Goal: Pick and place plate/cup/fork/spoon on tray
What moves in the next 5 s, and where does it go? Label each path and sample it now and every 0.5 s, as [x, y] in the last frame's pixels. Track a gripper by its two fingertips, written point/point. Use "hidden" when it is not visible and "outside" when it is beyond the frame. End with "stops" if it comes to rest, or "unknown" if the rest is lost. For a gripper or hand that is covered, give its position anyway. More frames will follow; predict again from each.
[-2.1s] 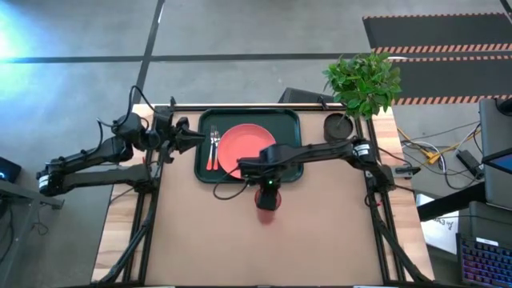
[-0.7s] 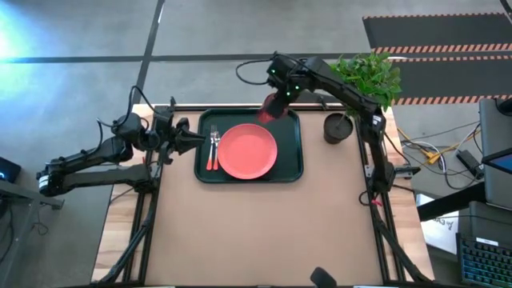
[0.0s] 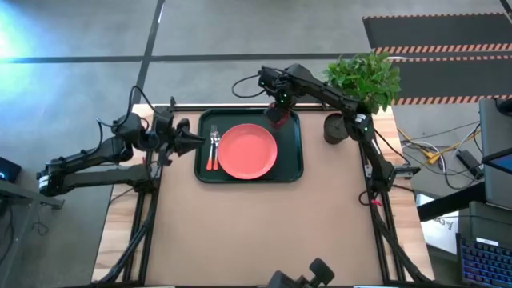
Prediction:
robot's left gripper: [203, 139]/[202, 141] [203, 140]/[201, 143] [201, 141]/[199, 143] [200, 141]/[199, 143] [200, 141]/[199, 143] [200, 141]/[199, 143] [200, 141]/[199, 143] [200, 141]/[199, 143] [202, 143]/[201, 145] [202, 154]/[203, 156] [191, 166]/[191, 166]
robot's right gripper: [286, 105]/[286, 105] [286, 106]/[286, 106] [286, 108]/[286, 108] [288, 109]/[288, 109] [289, 110]/[289, 110] [289, 110]/[289, 109] [287, 110]/[290, 108] [290, 101]/[293, 98] [291, 96]/[293, 94] [288, 141]/[288, 141] [290, 170]/[290, 169]

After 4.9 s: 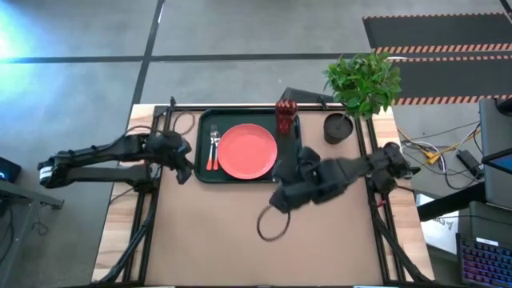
red translucent cup: [286, 117] [286, 117] [285, 117] [284, 117] [284, 117] [286, 120] [290, 127] [291, 133] [292, 138] [293, 143] [295, 146]
dark green tray: [249, 146] [249, 146] [248, 147] [248, 147] [248, 147] [249, 150] [252, 156] [253, 163] [254, 170] [255, 175] [257, 180]
pink plate: [247, 151] [247, 151] [247, 152] [246, 152] [246, 152] [247, 155] [249, 163] [250, 170] [251, 176] [253, 182] [255, 186]
fork with orange handle: [211, 148] [211, 148] [211, 149] [210, 150] [210, 150] [211, 152] [214, 157] [215, 163] [215, 171] [216, 177] [217, 182]
spoon with orange handle: [216, 150] [216, 150] [216, 151] [215, 152] [215, 152] [216, 154] [218, 160] [219, 166] [220, 173] [221, 180] [222, 185]
robot's left gripper: [194, 167]/[194, 167] [199, 174]/[199, 174] [200, 176]/[200, 176] [197, 175]/[197, 175] [197, 176]/[197, 176] [201, 177]/[201, 177] [203, 185]/[203, 185] [205, 203]/[205, 203] [205, 204]/[205, 204] [213, 210]/[213, 210] [218, 215]/[218, 215]
robot's right gripper: [289, 168]/[289, 168] [293, 165]/[293, 165] [284, 174]/[284, 174] [286, 177]/[286, 177] [287, 179]/[287, 179] [287, 178]/[287, 178] [286, 194]/[286, 194] [289, 196]/[289, 196] [291, 204]/[291, 204] [294, 210]/[294, 210] [297, 219]/[298, 218]

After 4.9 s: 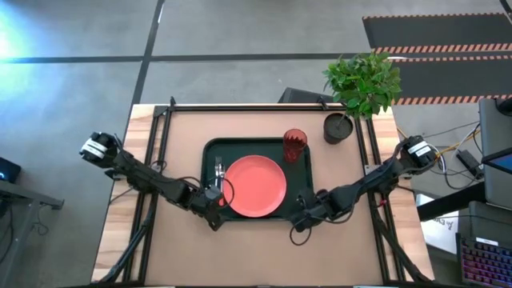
robot's left gripper: [218, 215]/[218, 215] [216, 220]/[216, 220] [217, 223]/[217, 223] [217, 223]/[217, 223] [216, 217]/[216, 217] [199, 172]/[199, 172] [190, 157]/[190, 157] [186, 155]/[186, 155] [175, 157]/[175, 157] [185, 166]/[185, 166] [196, 173]/[196, 173]
robot's right gripper: [296, 216]/[296, 216] [301, 219]/[301, 219] [302, 223]/[302, 223] [302, 223]/[302, 223] [299, 212]/[299, 212] [310, 168]/[310, 168] [324, 149]/[324, 149] [358, 189]/[358, 189] [412, 184]/[412, 183] [370, 190]/[370, 190] [339, 195]/[339, 195]

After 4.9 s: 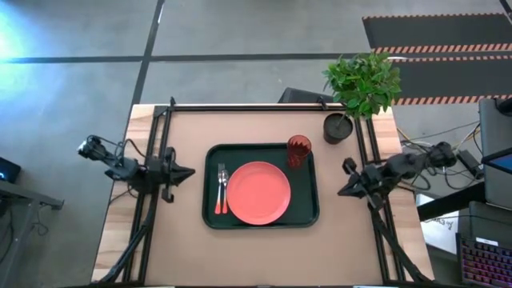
robot's left gripper: [194, 172]/[194, 172] [197, 175]/[197, 175] [194, 198]/[194, 198] [199, 185]/[199, 185] [201, 180]/[201, 180] [203, 182]/[203, 182] stops
robot's right gripper: [342, 194]/[342, 194] [333, 195]/[333, 195] [334, 197]/[334, 197] [333, 195]/[333, 195] [327, 179]/[327, 179] stops

